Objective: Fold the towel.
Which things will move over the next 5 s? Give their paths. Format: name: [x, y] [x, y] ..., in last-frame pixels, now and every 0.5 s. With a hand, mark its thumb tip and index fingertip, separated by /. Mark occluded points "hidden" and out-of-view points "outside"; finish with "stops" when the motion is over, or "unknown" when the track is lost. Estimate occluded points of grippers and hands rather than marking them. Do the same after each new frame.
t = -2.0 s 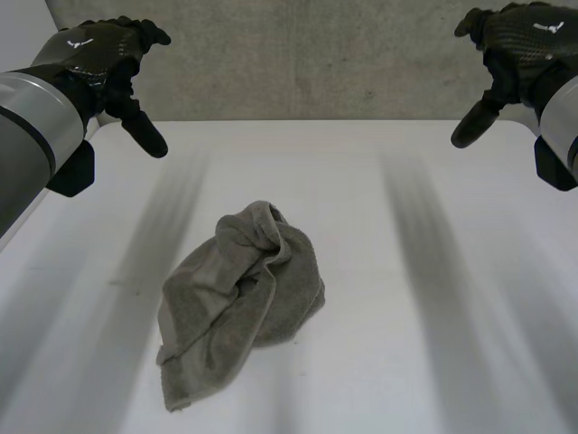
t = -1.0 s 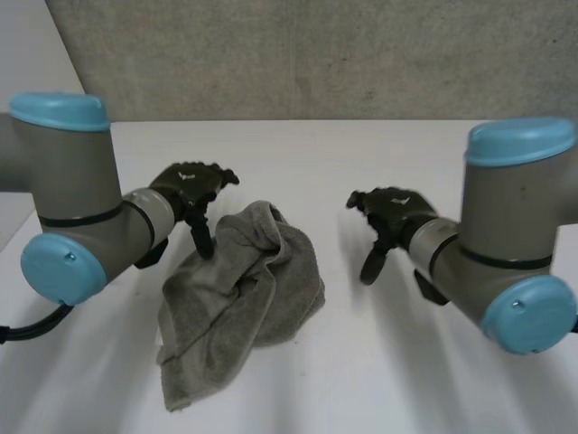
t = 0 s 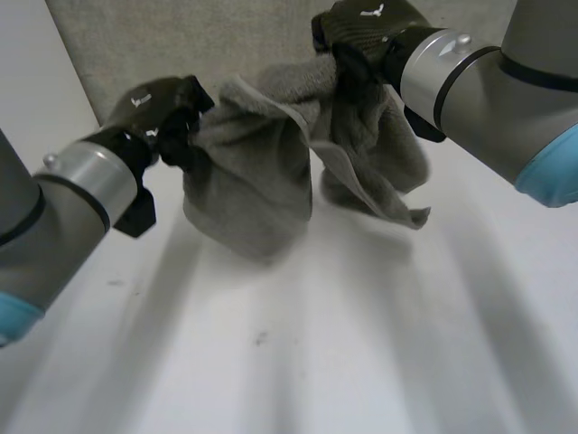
gray towel: [301, 155] [293, 198] [284, 241] [287, 248] [289, 255] [309, 260] [330, 266] [355, 220] [300, 176] [295, 228] [294, 239]
left robot hand: [198, 166]/[211, 108] [189, 187]/[202, 136] [180, 207]/[192, 163] [183, 229]/[200, 166] [186, 250]/[207, 170] [201, 258]/[227, 187] [215, 265]/[247, 204] [204, 199]/[221, 157] [171, 230]/[183, 193] [179, 264]/[207, 185] [199, 277]/[227, 220]
right robot hand: [344, 83]/[320, 49] [387, 195]/[357, 145] [431, 307]/[394, 241] [415, 298]/[383, 247] [398, 290]/[373, 252] [463, 271]/[432, 236] [527, 251]/[490, 220] [547, 169]/[518, 132] [462, 188]/[435, 156] [466, 255]/[433, 218] [467, 277]/[434, 239]

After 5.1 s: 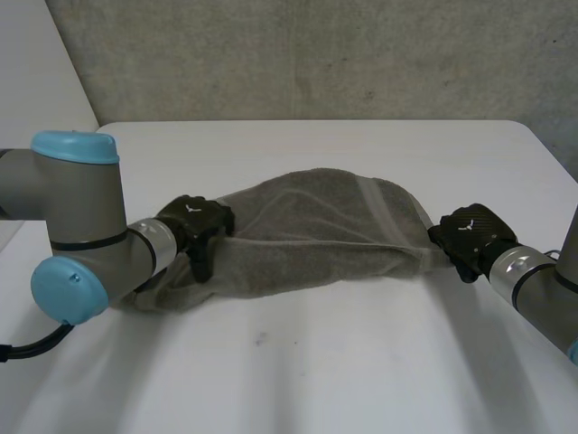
gray towel: [294, 239] [323, 190] [352, 141] [345, 178] [303, 93] [286, 238] [288, 231] [287, 233] stops
left robot hand: [203, 278]/[231, 229] [159, 187]/[182, 146] [115, 96]/[133, 63] [115, 104]/[132, 66] [127, 62]/[138, 33] [161, 293]/[174, 264] [134, 282]/[160, 224] [132, 287]/[152, 252] [144, 291]/[166, 240] [156, 294]/[180, 228] [150, 293]/[174, 219]
right robot hand: [467, 278]/[434, 241] outside outside [554, 106]/[532, 67] [501, 85]/[480, 41] [460, 298]/[426, 260] [461, 290]/[429, 248] stops

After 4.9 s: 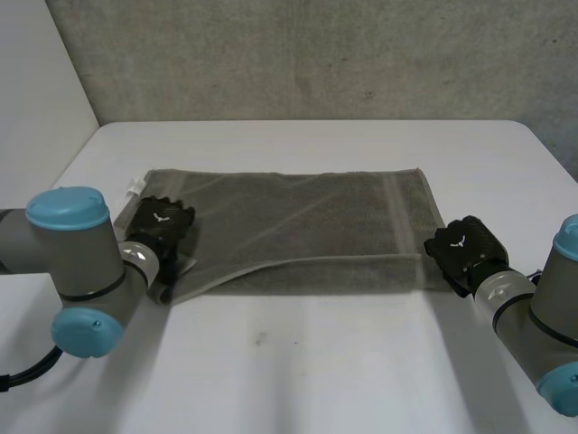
gray towel: [285, 234] [274, 241] [275, 240] [277, 239] [294, 249] [307, 255] [305, 245] [303, 235] [303, 235] [304, 238] [306, 243]
left robot hand: [166, 297]/[191, 218] [88, 280]/[103, 223] [105, 294]/[141, 222] [116, 306]/[144, 264] [117, 282]/[146, 243] [123, 259]/[151, 220] [144, 235]/[170, 188] [165, 212]/[190, 156] [155, 234]/[187, 162] [148, 236]/[182, 156] [143, 226]/[174, 140]
right robot hand: [462, 294]/[430, 250] [465, 292]/[433, 249] [467, 292]/[435, 249] [467, 292]/[435, 249] [495, 268]/[455, 231] [510, 244]/[467, 211] [477, 219]/[445, 185] [444, 194]/[423, 159] [461, 254]/[433, 199] [423, 276]/[395, 222] [349, 272]/[325, 232]

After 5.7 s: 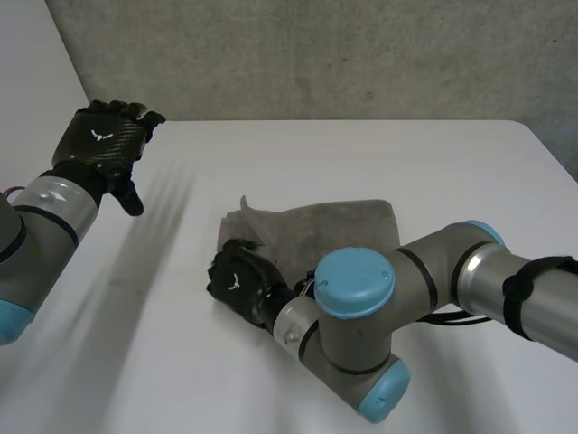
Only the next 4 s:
gray towel: [309, 250] [309, 250] [323, 250] [331, 250] [304, 256] [304, 256] [304, 256] [296, 263] [295, 264]
left robot hand: [136, 212]/[163, 119] [152, 205]/[179, 111] [154, 207]/[180, 111] [155, 218]/[180, 123] [151, 203]/[176, 103] [208, 184]/[225, 85] [308, 254]/[324, 173] [270, 284]/[282, 208] [248, 274]/[264, 193]
right robot hand: [246, 267]/[228, 247] [387, 265]/[359, 216] [402, 262]/[379, 217] [423, 262]/[402, 220] [294, 274]/[271, 250] [362, 250]/[336, 167] [379, 267]/[362, 201] [332, 290]/[300, 224] [332, 266]/[299, 192]

